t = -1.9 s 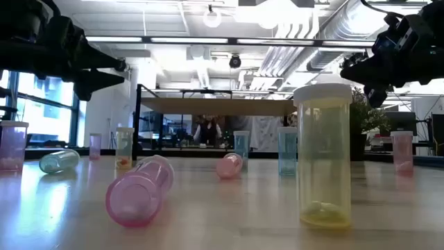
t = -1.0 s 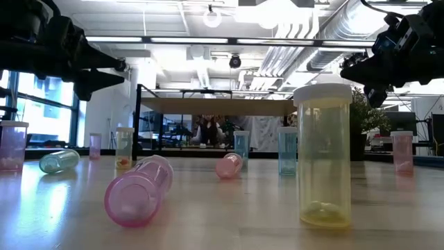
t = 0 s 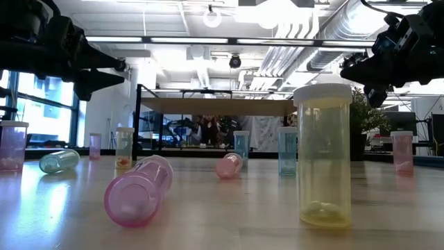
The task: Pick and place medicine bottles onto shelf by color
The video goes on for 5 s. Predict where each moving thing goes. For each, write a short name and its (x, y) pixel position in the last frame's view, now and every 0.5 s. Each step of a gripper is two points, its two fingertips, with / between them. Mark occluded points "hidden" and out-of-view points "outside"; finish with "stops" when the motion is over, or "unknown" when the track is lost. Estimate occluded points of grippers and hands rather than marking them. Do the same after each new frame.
robot's left gripper: (124, 80)/(121, 66) (124, 80)/(121, 66) (124, 80)/(122, 66) (124, 83)/(123, 66) (125, 77)/(123, 57) (129, 37)/(123, 15) (139, 37)/(134, 19) (132, 73)/(124, 59) (124, 109)/(114, 100) (130, 128)/(124, 124) (132, 138)/(125, 137)

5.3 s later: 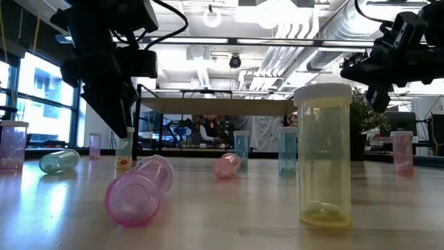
yellow pill bottle: (124, 148) (125, 142) (145, 108) (176, 61) (178, 57) (178, 57) (175, 73) (173, 89) (174, 92) (176, 94) (176, 96)
robot's left gripper: (129, 140)/(124, 139) (127, 140)/(124, 139) (151, 97)/(150, 92) (180, 49)/(182, 46) (173, 57)/(175, 57) (174, 49)/(177, 48) (176, 76)/(180, 74) (173, 88)/(178, 87) (177, 88)/(182, 88) (177, 87)/(182, 87) (176, 92)/(182, 92)

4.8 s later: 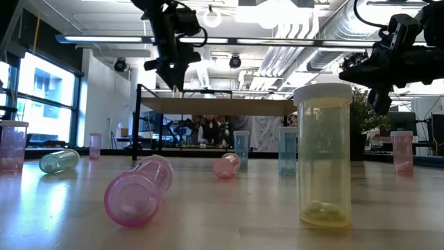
robot's left gripper: (175, 91)/(181, 91) (175, 93)/(180, 93) (174, 93)/(180, 93) (175, 93)/(180, 93) (172, 94)/(179, 94) (172, 93)/(181, 94) (168, 75)/(177, 74) (181, 43)/(188, 37) (192, 33)/(197, 23) stops
robot's right gripper: (339, 79)/(339, 79) (339, 79)/(339, 79) (339, 79)/(339, 79) (339, 79)/(339, 79) (339, 79)/(339, 79) (339, 79)/(339, 79) (339, 72)/(339, 72) (341, 22)/(341, 22) (320, 9)/(319, 20) (311, 17)/(308, 34) (298, 67)/(295, 77)

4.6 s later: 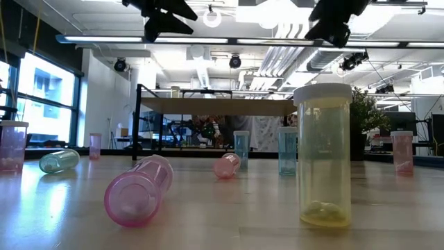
blue pill bottle: (287, 151) (286, 151) (285, 150) (284, 158) (283, 167) stops
robot's left gripper: (193, 32)/(197, 20) (193, 32)/(197, 21) (193, 32)/(197, 21) (193, 32)/(197, 21) (190, 37)/(193, 27) (187, 41)/(190, 31) stops
robot's right gripper: (310, 26)/(308, 42) (293, 75)/(290, 85) (288, 113)/(286, 119) (285, 125)/(283, 130) (280, 119)/(289, 131) (260, 49)/(279, 69) (278, 76)/(299, 86) (241, 75)/(254, 84) (244, 82)/(249, 89) (240, 117)/(244, 120) (239, 133)/(243, 135)

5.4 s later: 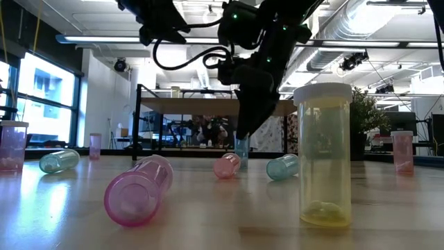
blue pill bottle: (241, 149) (241, 149) (235, 111) (245, 60) (269, 58) (280, 87) (276, 97) stops
robot's left gripper: (186, 43)/(190, 33) (186, 43)/(190, 34) (181, 41)/(186, 33) (176, 39)/(181, 32) (176, 39)/(181, 32) (174, 42)/(180, 35) (173, 42)/(179, 36) (173, 42)/(179, 36) (170, 46)/(176, 40) (147, 56)/(153, 52) (99, 67)/(111, 66)
robot's right gripper: (241, 139)/(244, 141) (241, 139)/(243, 140) (232, 102)/(235, 107) (247, 51)/(251, 56) (271, 50)/(274, 52) (278, 82)/(281, 84) (275, 91)/(278, 93) (276, 92)/(279, 93) (274, 88)/(278, 90) (271, 71)/(274, 73) (270, 64)/(273, 67)

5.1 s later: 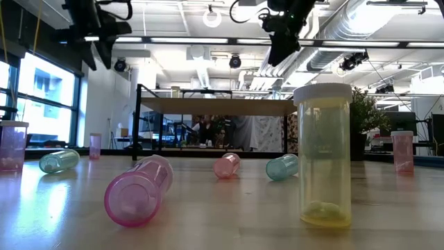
purple pill bottle: (95, 147) (95, 147) (95, 147) (95, 147) (95, 147) (95, 147) (94, 143) (92, 139) (105, 113) (111, 102) (122, 83)
robot's left gripper: (96, 70)/(108, 69) (81, 92)/(95, 91) (74, 109)/(96, 106) (81, 122)/(102, 119) (84, 133)/(105, 131) (83, 141)/(104, 140) (86, 142)/(99, 142) (89, 141)/(98, 141) (104, 109)/(112, 109) (108, 98)/(117, 98) (120, 80)/(128, 79)

